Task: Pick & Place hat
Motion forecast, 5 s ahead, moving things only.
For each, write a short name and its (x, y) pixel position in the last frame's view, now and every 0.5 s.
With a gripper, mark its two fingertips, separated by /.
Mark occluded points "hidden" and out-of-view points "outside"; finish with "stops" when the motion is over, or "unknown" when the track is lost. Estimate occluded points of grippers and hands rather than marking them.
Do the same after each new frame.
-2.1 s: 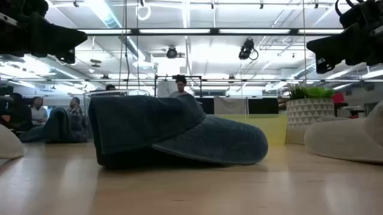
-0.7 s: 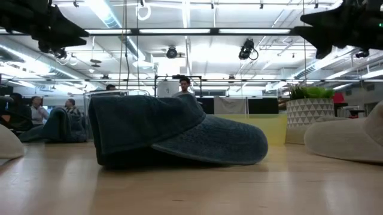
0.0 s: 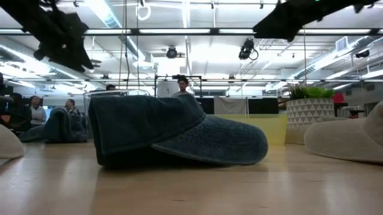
blue denim cap: (60, 127) (60, 127) (60, 127) (61, 127) (62, 122) (101, 84) (131, 83) (138, 108) hidden hidden hidden
robot's left gripper: (85, 72)/(92, 69) (70, 102)/(80, 102) (63, 112)/(73, 114) (59, 121)/(65, 124) (56, 116)/(56, 116) (86, 73)/(87, 73) (142, 69)/(142, 69) (154, 96)/(154, 97) (154, 114)/(151, 117) (154, 90)/(149, 96) (159, 71)/(150, 70)
robot's right gripper: (251, 31)/(252, 36) (231, 48)/(234, 52) (230, 55)/(233, 58) (232, 58)/(235, 61) (232, 58)/(236, 61) (232, 58)/(236, 61) (232, 58)/(236, 61) (232, 57)/(235, 61) (231, 66)/(234, 69) (231, 68)/(233, 71) (236, 44)/(235, 51)

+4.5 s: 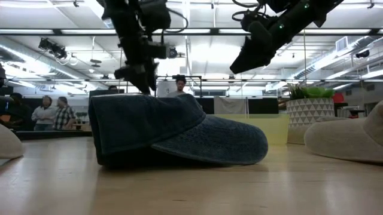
blue denim cap: (171, 132) (171, 132) (171, 132) (176, 134) (184, 139) (168, 91) (153, 60) (136, 97) (135, 104) (134, 112) (134, 110)
robot's left gripper: (154, 90)/(149, 96) (159, 71)/(150, 70) (171, 47)/(157, 40) (191, 118)/(175, 123) (191, 126)/(188, 128) (178, 69)/(178, 69) (159, 44)/(159, 44) (149, 86)/(149, 86) (142, 111)/(142, 112) (141, 108)/(141, 111) (138, 79)/(135, 82)
robot's right gripper: (231, 68)/(233, 71) (236, 44)/(235, 51) (247, 33)/(243, 43) (250, 29)/(246, 40) (250, 30)/(246, 40) (251, 30)/(246, 40) (251, 30)/(247, 41) (251, 33)/(246, 43) (250, 49)/(245, 57) (251, 52)/(246, 60) (255, 56)/(250, 63)

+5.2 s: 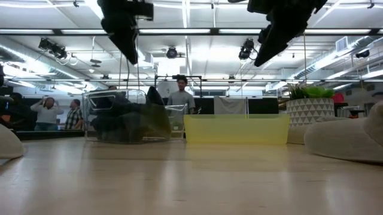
beige cap: (328, 131) (328, 131) (328, 132) (328, 133) (328, 133) (333, 120) (309, 92) (258, 76) (229, 87) (238, 110) (239, 119)
robot's left gripper: (136, 63)/(135, 64) (132, 48)/(131, 45) (120, 40)/(115, 34) (115, 38)/(108, 32) stops
robot's right gripper: (262, 57)/(257, 64) (317, 69)/(313, 69) (329, 105)/(322, 100) (322, 121)/(318, 116) (331, 134)/(327, 129) (329, 117)/(329, 117) (314, 83)/(314, 83) (239, 65)/(239, 65) (227, 79)/(227, 79) (239, 104)/(239, 104) (243, 111)/(242, 109)

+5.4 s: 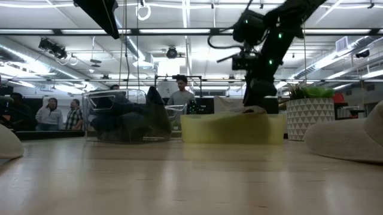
beige cap: (368, 136) (368, 136) (368, 136) (368, 136) (368, 136) (368, 136) (368, 136) (368, 136) (368, 136) (359, 114) (347, 85)
robot's left gripper: (117, 38)/(111, 33) (117, 38)/(111, 32) (117, 38)/(111, 32) (118, 37)/(111, 32) (119, 37)/(113, 32) (121, 36)/(115, 30) (121, 36)/(115, 30) (129, 30)/(125, 23) (138, 24)/(136, 13) (121, 32)/(106, 16) (81, 19)/outside
robot's right gripper: (244, 107)/(244, 103) (239, 90)/(239, 90) (246, 107)/(246, 107) (248, 118)/(248, 118) (254, 92)/(254, 92) (299, 77)/(288, 82) outside/(376, 70) outside outside/(370, 114) (382, 126)/(379, 125) (319, 71)/(319, 71)

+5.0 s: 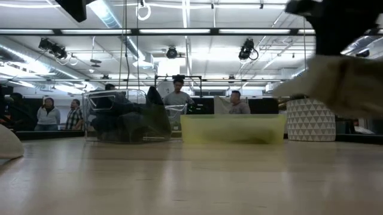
beige cap: (347, 85) (286, 68) (255, 71) (248, 99) (243, 111) (243, 113) (242, 113) (241, 113) (240, 114) (240, 114) (236, 115)
robot's left gripper: (81, 19)/outside (67, 28)/(33, 5) (66, 30)/(32, 8) (66, 30)/(33, 8) (73, 30)/(43, 11) stops
robot's right gripper: (319, 71)/(319, 71) (261, 48)/(261, 48) (241, 60)/(241, 60) (238, 93)/(238, 93) (234, 107)/(231, 106) (235, 104)/(231, 101) (243, 90)/(242, 87) (252, 102)/(251, 99) (252, 112)/(250, 106) (246, 107)/(246, 107) (236, 101)/(236, 101)

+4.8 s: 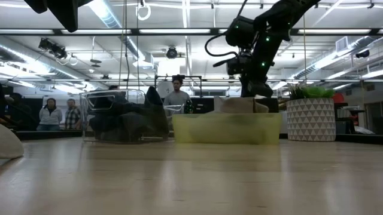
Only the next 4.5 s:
beige cap: (239, 114) (232, 116) (229, 118) stops
beige cap: (5, 142) (5, 142) (5, 142) (5, 142) (5, 142) (6, 143) (7, 143) (36, 134) (109, 110) (183, 86)
robot's left gripper: (73, 30)/(42, 11) (73, 30)/(42, 11) (73, 30)/(41, 11) (74, 30)/(42, 11) (71, 31)/(46, 10) outside outside outside (77, 70)/(76, 70) (170, 75)/(171, 76)
robot's right gripper: (241, 104)/(241, 104) (239, 106)/(239, 106) (239, 126)/(239, 126) (242, 124)/(240, 122) (243, 84)/(240, 82) (241, 61)/(239, 61) (241, 59)/(239, 60) (237, 52)/(235, 55) (226, 18)/(223, 24) (223, 19)/(219, 26)

